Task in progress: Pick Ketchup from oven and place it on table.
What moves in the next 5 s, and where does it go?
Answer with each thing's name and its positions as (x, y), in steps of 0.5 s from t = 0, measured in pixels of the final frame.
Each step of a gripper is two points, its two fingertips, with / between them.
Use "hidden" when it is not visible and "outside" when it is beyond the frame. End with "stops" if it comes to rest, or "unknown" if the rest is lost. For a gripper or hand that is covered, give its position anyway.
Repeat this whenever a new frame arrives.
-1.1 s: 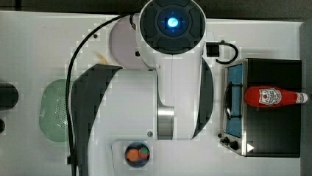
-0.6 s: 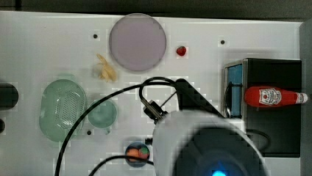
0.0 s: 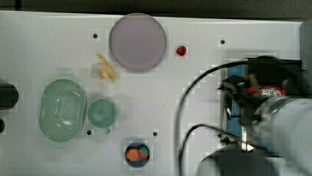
red ketchup bottle: (274, 97) (274, 97) (274, 97) (274, 97) (274, 97) hidden hidden (262, 71) hidden (164, 72) (170, 88)
gripper: (249, 121)/(232, 88) (279, 119)/(272, 89) (292, 110)/(290, 83) (269, 109)/(268, 85) (267, 111)/(267, 90) (276, 107)/(276, 89) (278, 105)/(274, 86) (242, 86)/(231, 65) (184, 81)/(167, 66) (164, 99)/(150, 87) (173, 108)/(161, 97)

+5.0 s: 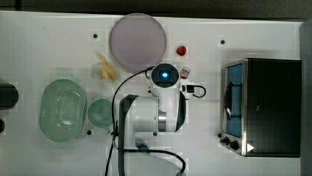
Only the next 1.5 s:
gripper: (172, 107)/(160, 97) (175, 108)/(160, 94) (178, 108)/(162, 92) (188, 68)/(164, 43)

